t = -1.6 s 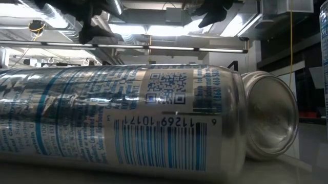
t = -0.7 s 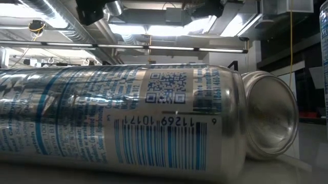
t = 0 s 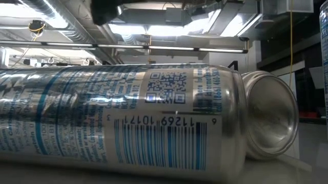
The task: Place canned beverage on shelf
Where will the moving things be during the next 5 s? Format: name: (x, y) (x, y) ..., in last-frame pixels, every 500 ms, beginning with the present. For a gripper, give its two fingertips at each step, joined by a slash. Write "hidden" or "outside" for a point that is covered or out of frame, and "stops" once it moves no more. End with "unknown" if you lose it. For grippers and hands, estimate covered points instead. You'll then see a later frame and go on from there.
white beverage can with blue logo: (256, 114) (256, 114) (256, 114) (256, 114) (257, 114) (261, 115) (264, 115) (268, 115) (268, 115) (267, 115) (264, 115)
robot's left gripper: (149, 1)/outside (162, 22)/outside (171, 44)/(212, 17) (169, 63)/(208, 45) (173, 95)/(209, 77) (170, 102)/(204, 86) (180, 108)/(214, 91) (182, 108)/(214, 90) (190, 85)/(220, 68) (190, 74)/(219, 56) (185, 59)/(211, 39)
robot's right gripper: outside outside/(210, 12) outside/(210, 12) outside/(209, 11) outside/(207, 9) stops

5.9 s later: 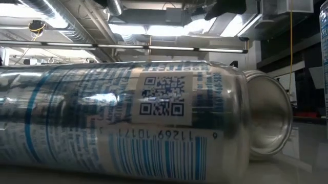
white beverage can with blue logo: (252, 114) (256, 114) (257, 114) (262, 114) (265, 114) (254, 96) hidden hidden hidden hidden (163, 5)
robot's left gripper: (107, 6)/outside outside outside outside outside outside outside outside outside outside outside
robot's right gripper: outside/(206, 19) (175, 4)/(196, 42) (175, 69)/(203, 90) (176, 115)/(208, 123) (178, 125)/(207, 131) (173, 106)/(195, 115) outside/(147, 7) outside outside outside outside

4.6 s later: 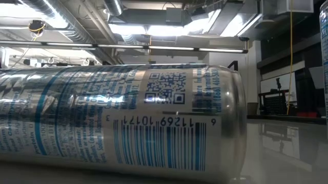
white beverage can with blue logo: hidden (163, 5) (146, 27) (133, 52) (132, 65) (136, 76) (137, 76) stops
robot's left gripper: outside outside (101, 48)/(105, 36) (104, 64)/(114, 55) (111, 64)/(121, 52) (114, 73)/(125, 62) (116, 74)/(126, 64) (116, 74)/(126, 63) (109, 78)/(119, 67) (103, 75)/(112, 60) (107, 83)/(119, 69)
robot's right gripper: outside outside/(148, 11) (128, 7)/(132, 23) (118, 45)/(125, 58) (118, 55)/(125, 65) (123, 77)/(130, 84) (124, 79)/(131, 86) (123, 78)/(130, 87) (122, 69)/(131, 80) (135, 75)/(140, 82) (137, 75)/(140, 84)

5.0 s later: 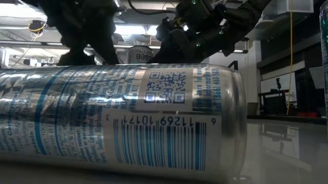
white beverage can with blue logo: (140, 77) (139, 74) (139, 71) (139, 70) (138, 70) (139, 71) (140, 75) (139, 76) (138, 76) (135, 76) (133, 76)
robot's left gripper: (107, 83)/(119, 69) (109, 97)/(124, 87) (101, 100)/(116, 94) (98, 98)/(111, 90) (102, 87)/(116, 70) (110, 86)/(125, 72) (115, 86)/(128, 78) (102, 89)/(113, 79) (109, 77)/(123, 62) (109, 78)/(122, 68) (98, 85)/(110, 77)
robot's right gripper: (137, 75)/(140, 84) (140, 71)/(138, 83) (146, 74)/(141, 87) (149, 81)/(144, 93) (152, 86)/(147, 96) (153, 85)/(147, 96) (157, 89)/(150, 100) (159, 82)/(156, 88) (158, 76)/(152, 83) (158, 70)/(149, 78) (160, 68)/(150, 77)

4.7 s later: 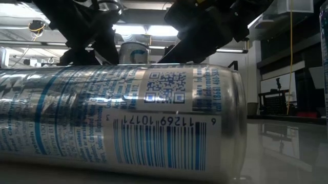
white beverage can with blue logo: (133, 76) (133, 76) (134, 76) (133, 75) (131, 75) (131, 75) (132, 75) (132, 75) (132, 75) (132, 75) (134, 61)
robot's left gripper: (109, 77)/(122, 69) (92, 86)/(103, 75) (100, 81)/(112, 70) (105, 78)/(118, 68) (108, 77)/(122, 71) (98, 62)/(109, 53) stops
robot's right gripper: (160, 65)/(148, 76) (160, 70)/(154, 73) (154, 59)/(149, 66) (156, 55)/(148, 64) (159, 53)/(149, 62) (155, 15)/(149, 29) (132, 17)/(128, 28) (127, 46)/(124, 52) (127, 51)/(124, 56) (130, 56)/(127, 59) (129, 53)/(127, 56)

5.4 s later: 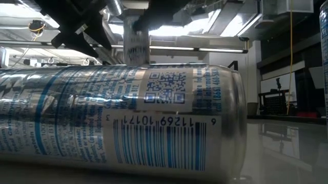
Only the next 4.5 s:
white beverage can with blue logo: (136, 46) (155, 34) (173, 34) hidden hidden hidden hidden hidden hidden hidden
robot's left gripper: (99, 56)/(111, 49) (100, 52)/(113, 45) (100, 49)/(113, 44) (99, 52)/(113, 47) (99, 54)/(113, 50) stops
robot's right gripper: (134, 28)/(132, 34) (153, 6)/(154, 12) (174, 32)/(174, 38) (175, 63)/(176, 65) (173, 71)/(175, 73) (173, 73)/(175, 75) (173, 74)/(175, 75) (173, 74)/(176, 75) (173, 74)/(176, 76) (172, 59)/(175, 63)

